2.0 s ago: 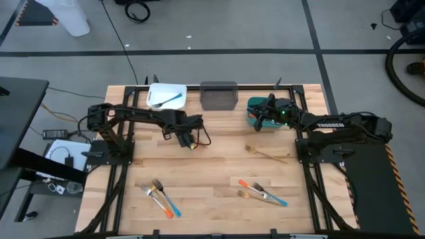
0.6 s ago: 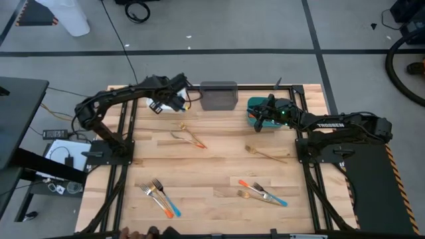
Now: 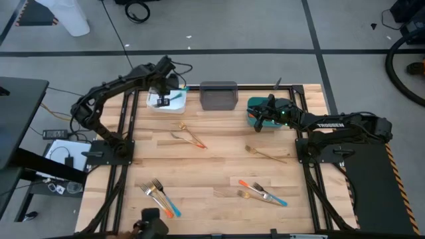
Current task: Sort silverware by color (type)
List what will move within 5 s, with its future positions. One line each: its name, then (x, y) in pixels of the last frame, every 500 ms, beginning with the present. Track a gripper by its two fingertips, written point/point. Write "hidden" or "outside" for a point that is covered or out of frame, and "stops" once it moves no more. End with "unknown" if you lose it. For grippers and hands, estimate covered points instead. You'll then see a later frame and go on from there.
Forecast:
blue-handled fork: (170, 91) (170, 91) (169, 93) (169, 96) (169, 97) (169, 98) (169, 100) hidden (168, 100) stops
robot's left gripper: (169, 90)/(169, 91) (169, 93)/(170, 94) (170, 96)/(170, 97) (169, 98)/(170, 99) (169, 100)/(169, 100) (167, 100)/(168, 102) (176, 95)/(177, 98) (186, 107)/(186, 110) (187, 123)/(186, 126) (187, 129)/(187, 131) (189, 130)/(187, 134)

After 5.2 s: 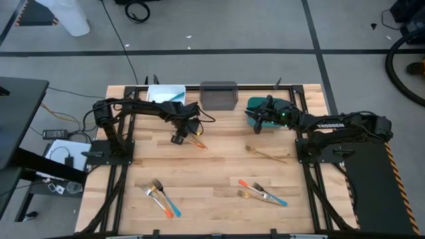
gold fork: (193, 136) (195, 133) (200, 124) (201, 115) (202, 97) (211, 89) (214, 82) (214, 85) (212, 93) stops
robot's left gripper: (189, 131)/(187, 135) (188, 134)/(187, 135) (188, 129)/(187, 130) (191, 124)/(191, 124) (203, 112)/(203, 113) (212, 97)/(212, 98) (213, 86)/(214, 87) (213, 90)/(213, 90) (211, 97)/(211, 97) (211, 98)/(211, 98) (208, 101)/(208, 101)

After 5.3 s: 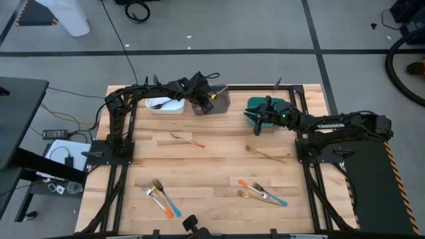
robot's left gripper: (208, 101)/(209, 102) (209, 102)/(211, 105) (215, 101)/(216, 104) (212, 98)/(214, 102) (211, 102)/(212, 106) (203, 122)/(202, 125) (191, 133)/(190, 136) (186, 137)/(185, 141) (181, 137)/(181, 140) (181, 138)/(180, 139) (191, 130)/(191, 130)

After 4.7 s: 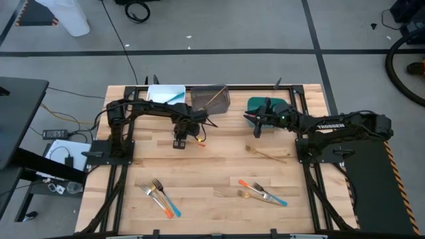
orange-handled fork: (188, 139) hidden hidden hidden hidden (238, 101) (239, 102) (244, 103) (250, 104) hidden hidden
robot's left gripper: (181, 137)/(181, 138) (198, 124)/(198, 125) (211, 114)/(211, 115) (228, 104)/(228, 104) (238, 102)/(238, 103) (240, 103)/(240, 103) (243, 104)/(243, 104) (234, 104)/(234, 109) (228, 110)/(228, 115) (229, 118)/(229, 123) (228, 122)/(228, 127)
robot's right gripper: (243, 116)/(245, 112) (244, 116)/(245, 113) (244, 119)/(245, 116) (240, 116)/(241, 113) (241, 106)/(242, 103) (240, 105)/(242, 99) (241, 102)/(241, 102) (242, 104)/(242, 103) (248, 103)/(248, 103) (261, 105)/(262, 104) (267, 110)/(267, 109)

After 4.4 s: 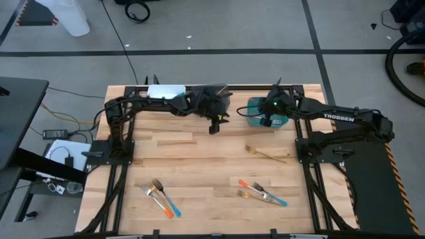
gold fork: (265, 155) (265, 155) (265, 155) (265, 155) (265, 155) (265, 155) (265, 155) (265, 155) (265, 155) (264, 153) (258, 144)
robot's left gripper: (229, 117)/(229, 121) (229, 121)/(229, 126) (227, 125)/(227, 130) (227, 126)/(227, 130) (225, 126)/(225, 131) (224, 124)/(224, 129) (223, 124)/(223, 129) (218, 121)/(219, 125) (217, 121)/(218, 126) (217, 122)/(218, 127) (219, 128)/(218, 133)
robot's right gripper: (259, 104)/(260, 103) (266, 110)/(266, 110) (269, 111)/(269, 111) (268, 117)/(267, 115) (265, 116)/(265, 111) (257, 133)/(258, 129) (258, 143)/(259, 138) (260, 155)/(261, 151) (262, 157)/(263, 154) (261, 154)/(261, 154) (256, 143)/(256, 142)

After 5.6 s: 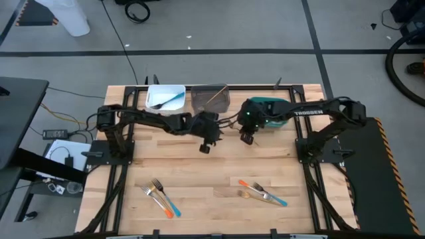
gold fork: (244, 133) (239, 138) (236, 140) (237, 139) (236, 134) (234, 128) (232, 121) stops
robot's left gripper: (224, 134)/(223, 139) (227, 128)/(226, 133) (228, 126)/(225, 129) (226, 127)/(225, 128) (223, 128)/(223, 128) (217, 123)/(217, 124) (217, 121)/(217, 122) (218, 117)/(218, 118) (220, 116)/(220, 117) (219, 116)/(219, 119) (206, 117)/(207, 122)
robot's right gripper: (240, 133)/(240, 132) (235, 135)/(235, 135) (231, 137)/(232, 136) (231, 136)/(231, 136) (232, 127)/(233, 123) (236, 112)/(237, 105) (235, 115)/(235, 110) (234, 118)/(234, 113) (234, 116)/(234, 115) stops

